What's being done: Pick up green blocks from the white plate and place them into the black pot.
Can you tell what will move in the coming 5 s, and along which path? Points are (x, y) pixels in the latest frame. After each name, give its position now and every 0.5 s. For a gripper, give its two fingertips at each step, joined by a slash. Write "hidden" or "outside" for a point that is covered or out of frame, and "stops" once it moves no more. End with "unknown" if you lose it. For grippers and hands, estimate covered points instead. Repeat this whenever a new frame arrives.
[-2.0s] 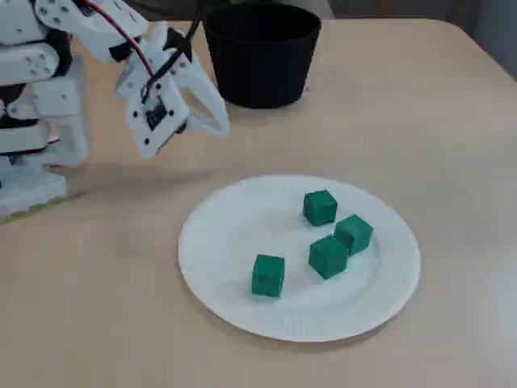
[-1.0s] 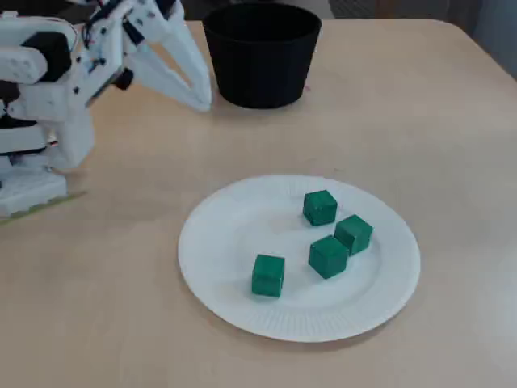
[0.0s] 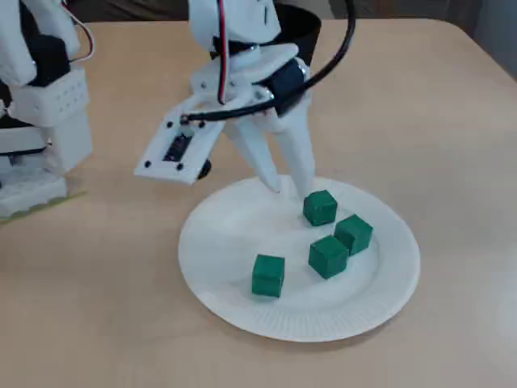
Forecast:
green block: (328, 257) (328, 257) (353, 226) (394, 175) (427, 134) hidden hidden hidden hidden hidden hidden
white robot gripper: (277, 191)/(306, 198) (294, 220)/(345, 244) (328, 211)/(383, 232) (374, 176)/(420, 180) (410, 148)/(450, 139) outside outside (260, 24)/(273, 15) (272, 69)/(276, 65) (253, 178)/(259, 176) (236, 250)/(263, 255)

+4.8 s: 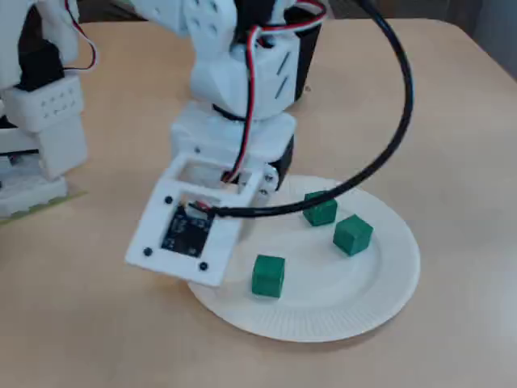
green block: (268, 276) (268, 276) (267, 274) (297, 226) hidden hidden hidden hidden hidden hidden hidden
white robot gripper: (233, 244)/(240, 245) (240, 258)/(296, 270) (245, 268)/(309, 280) (277, 227)/(314, 232) outside outside outside (266, 38)/(272, 34) (283, 88)/(288, 82) (286, 158)/(292, 159) (320, 192)/(360, 213)

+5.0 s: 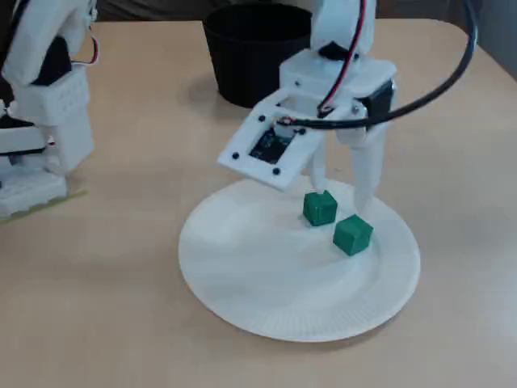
green block: (353, 234) (355, 234) (356, 234) (358, 234) hidden hidden hidden hidden (247, 18) hidden hidden
white robot gripper: (320, 192)/(360, 213) (326, 202)/(366, 222) (332, 213)/(373, 231) (338, 224)/(379, 241) outside outside outside outside (237, 18)/(251, 8) (260, 31)/(264, 27) (296, 78)/(301, 73)

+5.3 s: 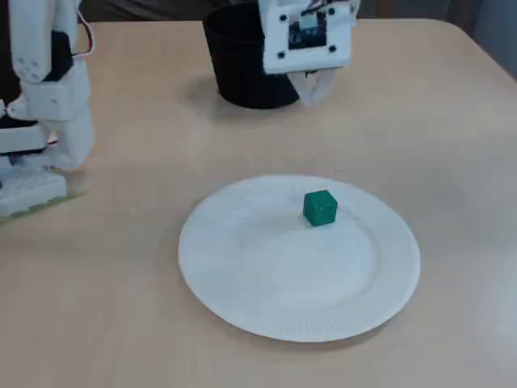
green block: (320, 208) (320, 208) (320, 208) (320, 208) (320, 208) (311, 196) (323, 208) (326, 210) (336, 201) (337, 213) (335, 211)
white robot gripper: (308, 105)/(313, 102) (301, 151)/(306, 150) (301, 162)/(323, 177) (300, 173)/(340, 204) (284, 180)/(326, 213) (284, 193)/(290, 196) (298, 200)/(339, 225) (301, 202)/(354, 229) (319, 201)/(325, 203) (316, 210)/(322, 212) (311, 206)/(337, 208)

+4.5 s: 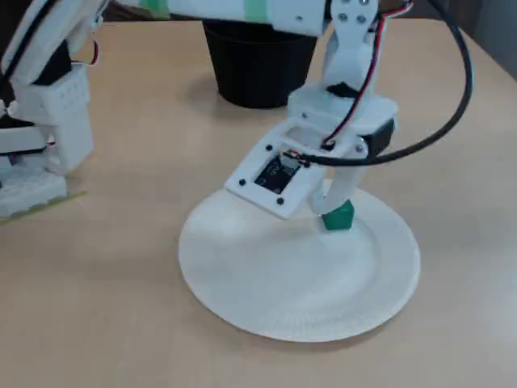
green block: (337, 213) (335, 211) (332, 208) hidden hidden hidden (396, 1) hidden hidden hidden hidden
white robot gripper: (316, 210)/(322, 212) (311, 206)/(337, 208) (307, 203)/(352, 204) (301, 212)/(365, 207) (306, 218)/(380, 206) (336, 135)/(394, 124) (372, 29)/(407, 21) (325, 22)/(351, 11) (256, 40)/(279, 24) (298, 20)/(302, 11) (237, 91)/(238, 82)

